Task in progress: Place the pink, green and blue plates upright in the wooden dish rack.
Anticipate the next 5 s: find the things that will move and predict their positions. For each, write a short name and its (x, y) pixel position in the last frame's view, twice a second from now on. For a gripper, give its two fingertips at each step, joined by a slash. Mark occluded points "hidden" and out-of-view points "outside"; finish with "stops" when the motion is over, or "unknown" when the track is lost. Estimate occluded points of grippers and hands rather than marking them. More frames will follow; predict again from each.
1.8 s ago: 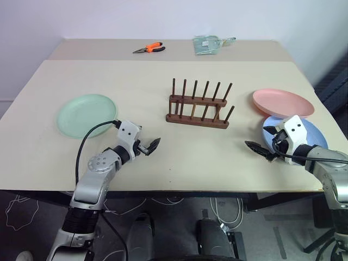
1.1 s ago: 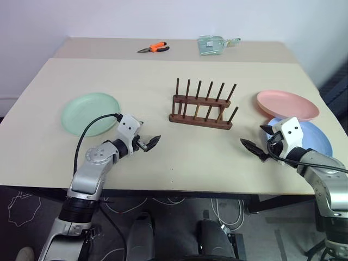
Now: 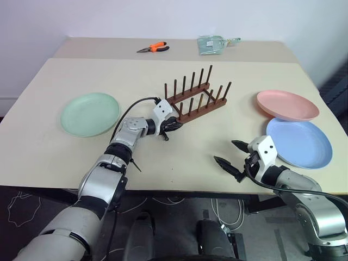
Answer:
wooden dish rack: (196, 98) (203, 126) (189, 126) (196, 130) (206, 132) (206, 132) (204, 122) (200, 109) (199, 106) stops
pink plate: (287, 105) (287, 105) (287, 105) (287, 105) (287, 105) (287, 105) (287, 105) (287, 105) (289, 101) (291, 97) (291, 88)
left gripper: (179, 119)/(183, 125) (177, 142)/(180, 150) (163, 145)/(168, 153) (170, 144)/(174, 157) (169, 147)/(172, 160) (175, 160)/(176, 164) (179, 143)/(181, 145) (175, 126)/(178, 128) (182, 125)/(184, 128) (191, 129)/(193, 132) (197, 133)/(198, 135)
right gripper: (231, 141)/(213, 156) (237, 147)/(222, 164) (232, 154)/(227, 160) (230, 157)/(225, 163) (231, 157)/(225, 164) (231, 158)/(229, 161) (230, 142)/(228, 144) (225, 128)/(223, 130) (244, 120)/(242, 123) (268, 113)/(267, 117) (288, 104)/(286, 109)

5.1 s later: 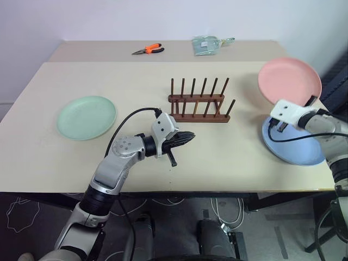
pink plate: (289, 83) (253, 66) (236, 80) (233, 86) stops
green plate: (90, 115) (90, 115) (90, 115) (90, 115) (90, 115) (106, 94) (144, 59) (174, 46) (193, 38) (199, 60) (204, 77)
left gripper: (194, 133)/(195, 136) (183, 128)/(184, 131) (179, 128)/(183, 134) (108, 95)/(127, 99) (79, 109)/(87, 113) (82, 98)/(85, 102) (89, 65)/(97, 66) (78, 59)/(95, 58) (107, 84)/(126, 88) (150, 111)/(164, 120) (168, 121)/(180, 133)
right gripper: (288, 101)/(286, 105) (252, 72)/(251, 75) (237, 69)/(237, 72) (280, 28)/(254, 38) (201, 95)/(186, 122) (184, 105)/(172, 133) (188, 83)/(174, 105) (189, 70)/(176, 79) (187, 58)/(184, 60) (194, 56)/(191, 58) (215, 42)/(201, 48)

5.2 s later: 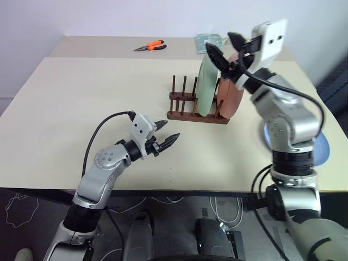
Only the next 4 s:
blue plate: (297, 142) (297, 142) (301, 140) (282, 125) (228, 93) (174, 61) (176, 67) (176, 74) (176, 81)
left gripper: (168, 121)/(181, 133) (175, 125)/(186, 138) (180, 126)/(190, 140) (172, 123)/(183, 138) (148, 118)/(160, 131) (123, 113)/(136, 124) (128, 115)/(141, 126) (133, 117)/(145, 129) (138, 120)/(149, 131)
right gripper: (228, 33)/(206, 43) (310, 82)/(280, 94) (291, 125)/(278, 132) (264, 119)/(260, 123) (217, 78)/(214, 81) (170, 37)/(168, 39) (208, 57)/(199, 62) (253, 83)/(236, 90) (297, 109)/(272, 119)

